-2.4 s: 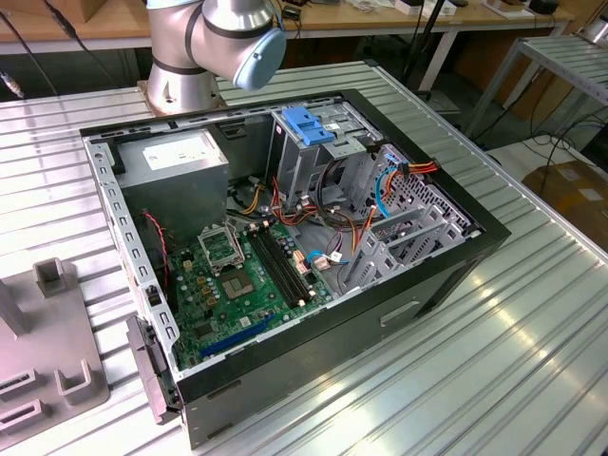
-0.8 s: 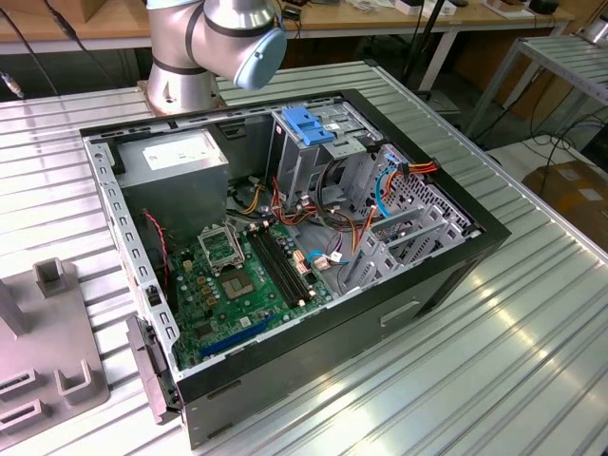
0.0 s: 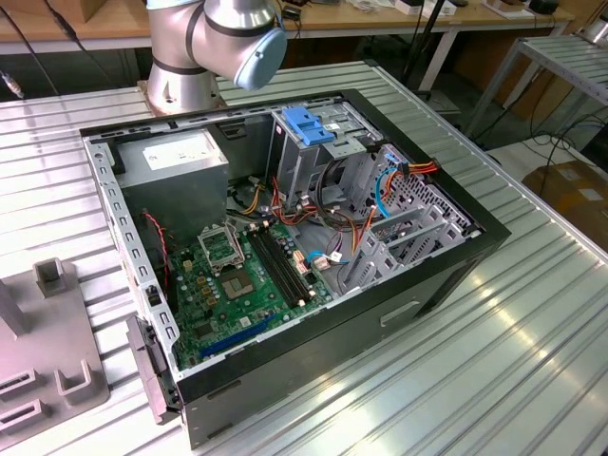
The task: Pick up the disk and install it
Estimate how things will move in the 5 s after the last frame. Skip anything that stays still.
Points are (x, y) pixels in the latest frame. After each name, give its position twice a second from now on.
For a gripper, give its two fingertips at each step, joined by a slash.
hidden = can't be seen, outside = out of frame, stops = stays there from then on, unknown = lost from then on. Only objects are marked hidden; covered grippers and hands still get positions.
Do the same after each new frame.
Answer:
hard disk in blue caddy: hidden hidden hidden hidden hidden hidden hidden (2, 141) (4, 133) (7, 126) (9, 118)

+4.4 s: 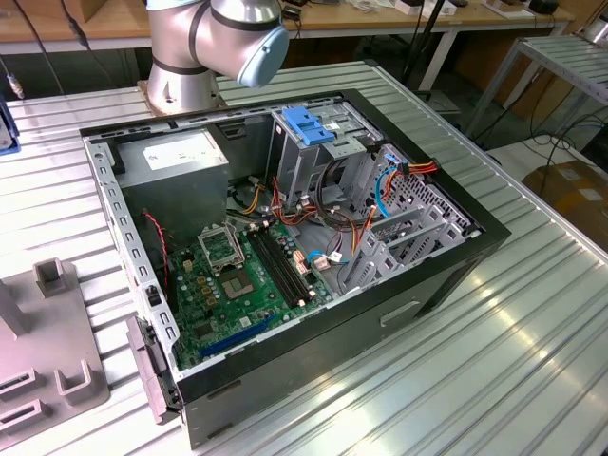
hard disk in blue caddy: (7, 127) (9, 119) (11, 112) (12, 105) (14, 99) (16, 94) (18, 88) (20, 85) (21, 81) (23, 78) (25, 76)

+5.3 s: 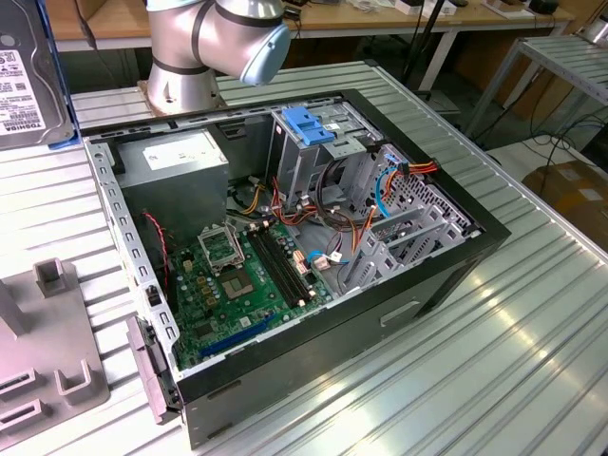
hard disk in blue caddy: (27, 74) (30, 72) (35, 71) (39, 69) (42, 69) (46, 68) (49, 67) (52, 66) (60, 65) (67, 64) (75, 63)
gripper: outside outside outside outside outside outside outside outside outside/(3, 41) (13, 22)/(19, 40) (27, 21)/(33, 40)

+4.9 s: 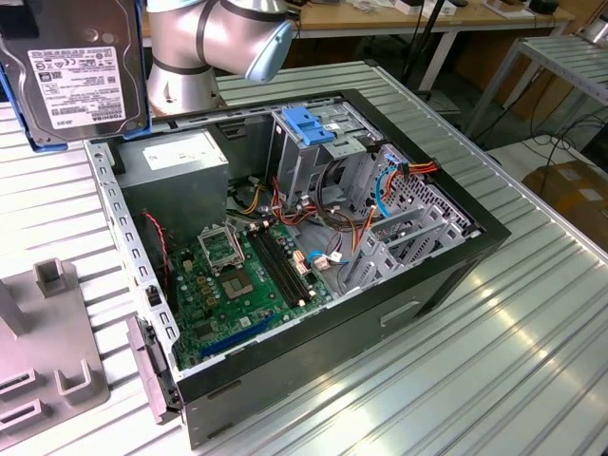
hard disk in blue caddy: (72, 64) (85, 62) (97, 62) (110, 61) (123, 61) (136, 60) (147, 61) (158, 64) (171, 65) (189, 65) (197, 66)
gripper: (24, 21)/(30, 40) (40, 21)/(47, 39) (55, 20)/(62, 38) (69, 20)/(77, 38) (89, 20)/(97, 37) (100, 20)/(109, 37) (107, 23)/(116, 40) (120, 26)/(129, 43) (139, 27)/(149, 44) (157, 29)/(167, 46) (160, 30)/(171, 46)

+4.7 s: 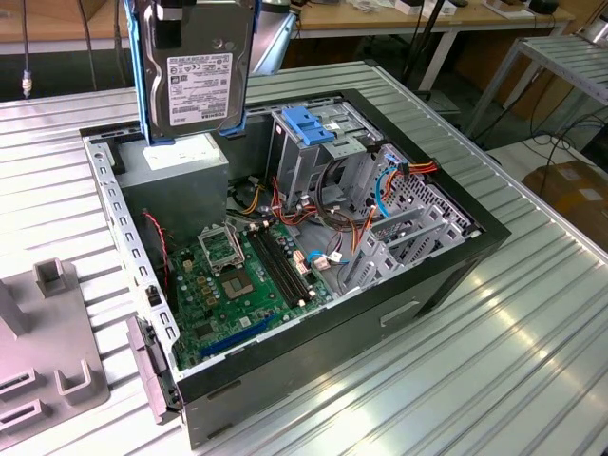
hard disk in blue caddy: (196, 66) (197, 67) (199, 69) (200, 70) (202, 72) (207, 76) (214, 79) (225, 78) (234, 78) (241, 77) (246, 77)
gripper: (160, 30)/(170, 46) (161, 30)/(171, 46) (161, 30)/(171, 46) (162, 32)/(173, 48) (165, 36)/(176, 53) (170, 42)/(181, 59) (177, 45)/(188, 62) (193, 45)/(205, 62) (202, 44)/(214, 61) (209, 44)/(221, 61) (215, 44)/(228, 61)

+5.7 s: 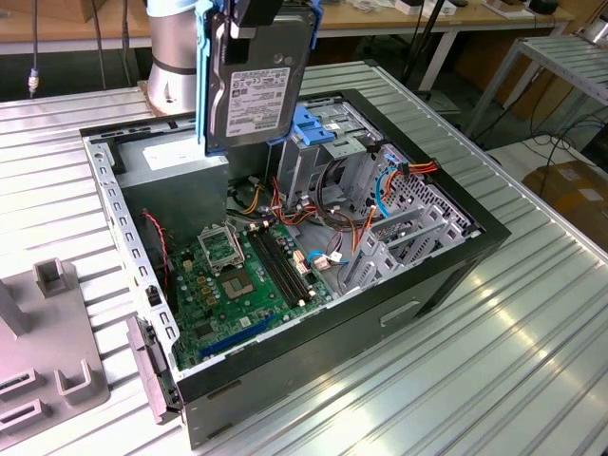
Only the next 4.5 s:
hard disk in blue caddy: (256, 77) (261, 76) (268, 76) (275, 76) (280, 77) (285, 80) (289, 83) (294, 87) (299, 91) (303, 94)
gripper: (224, 44)/(237, 61) (230, 45)/(243, 61) (238, 45)/(250, 61) (246, 45)/(259, 61) (252, 45)/(265, 61) (257, 50)/(270, 66) (262, 54)/(276, 70) (267, 57)/(280, 74) (271, 61)/(285, 77) (275, 64)/(290, 81)

